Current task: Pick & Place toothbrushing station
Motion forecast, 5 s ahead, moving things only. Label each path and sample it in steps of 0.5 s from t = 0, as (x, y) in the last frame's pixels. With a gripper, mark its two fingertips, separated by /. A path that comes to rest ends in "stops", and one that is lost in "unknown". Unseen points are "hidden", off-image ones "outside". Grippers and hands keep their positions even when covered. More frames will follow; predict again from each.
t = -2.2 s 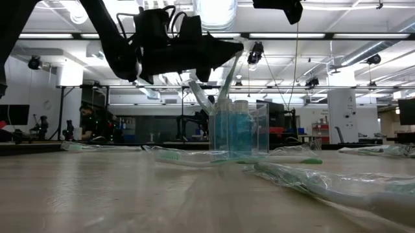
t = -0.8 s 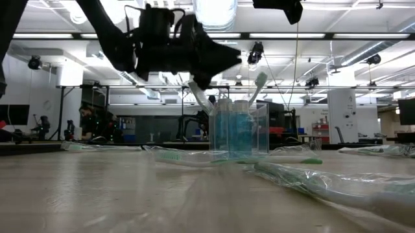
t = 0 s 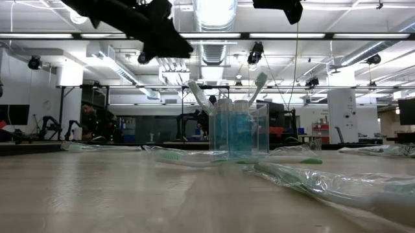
wrapped green and white toothbrush: (101, 148) (101, 148) (101, 148) (101, 148) (101, 148) (101, 148) (101, 148) (101, 148) (101, 147) (102, 146) (104, 140)
robot's left gripper: (187, 54)/(191, 49) (137, 77)/(146, 72) (93, 83)/(105, 81) (69, 88)/(84, 90) (73, 100)/(87, 101) (73, 121)/(84, 125) (77, 124)/(86, 129) (72, 136)/(81, 142) (71, 142)/(80, 147) (74, 146)/(77, 148) (83, 139)/(83, 139)
robot's right gripper: (253, 2)/(254, 6) (253, 2)/(254, 6) (253, 2)/(254, 6) (253, 2)/(254, 6) (253, 2)/(254, 6) (255, 12)/(256, 15) stops

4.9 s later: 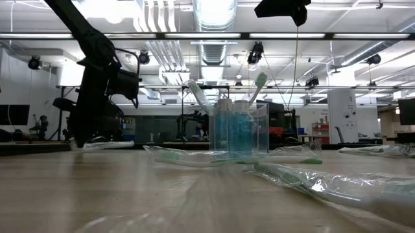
wrapped green and white toothbrush: (102, 146) (115, 117) (131, 85) (149, 50) (167, 16) (181, 10) (195, 16) (207, 27) (210, 29) (209, 25) (208, 17)
robot's left gripper: (80, 143)/(81, 143) (91, 121)/(92, 121) (132, 83)/(132, 83) (157, 49)/(157, 49) (160, 30)/(160, 30) (164, 28)/(164, 28) (185, 46)/(185, 46) (189, 59)/(189, 58) (191, 58)/(191, 58) (190, 55)/(190, 54) (190, 51)/(190, 51)
robot's right gripper: (255, 12)/(257, 15) (255, 12)/(257, 15) (255, 12)/(257, 15) (255, 12)/(257, 15) (255, 12)/(257, 15) (255, 12)/(257, 15) (255, 11)/(256, 14) outside outside outside outside

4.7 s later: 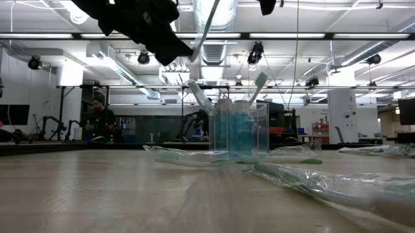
wrapped green and white toothbrush: (209, 23) (207, 13) stops
robot's left gripper: (190, 52)/(190, 52) (189, 46)/(189, 46) (189, 45)/(189, 45) (189, 45)/(189, 45) (189, 44)/(189, 44) (189, 44)/(189, 44) (189, 44)/(189, 44) (189, 44)/(189, 44) (189, 44)/(188, 44) (189, 43)/(189, 43) (191, 46)/(189, 39)

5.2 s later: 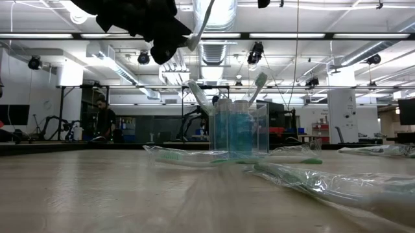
robot's left gripper: (190, 42)/(188, 32) (179, 12)/(176, 2) outside (177, 15)/(175, 7) outside outside outside outside outside outside outside

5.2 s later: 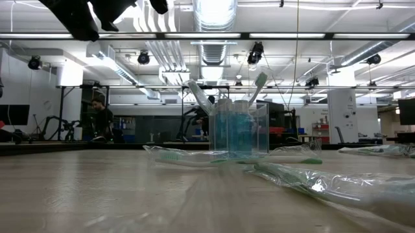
wrapped green and white toothbrush: hidden hidden hidden (219, 25) (200, 42) (191, 52) (195, 74) (200, 73) (197, 71) (194, 79) (195, 85)
robot's left gripper: outside outside outside (194, 12)/(193, 10) (184, 24)/(184, 22) (177, 30)/(177, 28) (182, 52)/(181, 50) (186, 44)/(186, 42) (182, 47)/(182, 45) (183, 58)/(183, 56) (187, 69)/(187, 67)

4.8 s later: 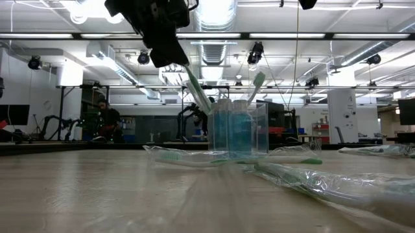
wrapped green and white toothbrush: (244, 111) (241, 111) (239, 111) (239, 111) (235, 110) stops
wrapped green and white toothbrush: (195, 84) (196, 87) (196, 89) (196, 90) (196, 95) (195, 101) stops
wrapped green and white toothbrush: (209, 115) (205, 115) (202, 115) (202, 115) (199, 114) stops
robot's left gripper: (185, 64)/(185, 62) (191, 69)/(191, 65) (191, 70)/(191, 63) (191, 69)/(191, 64) (191, 67)/(191, 66) (191, 87)/(191, 86) (191, 83)/(191, 80) (191, 84)/(191, 77) (192, 64)/(191, 53) (203, 16)/(201, 4) outside

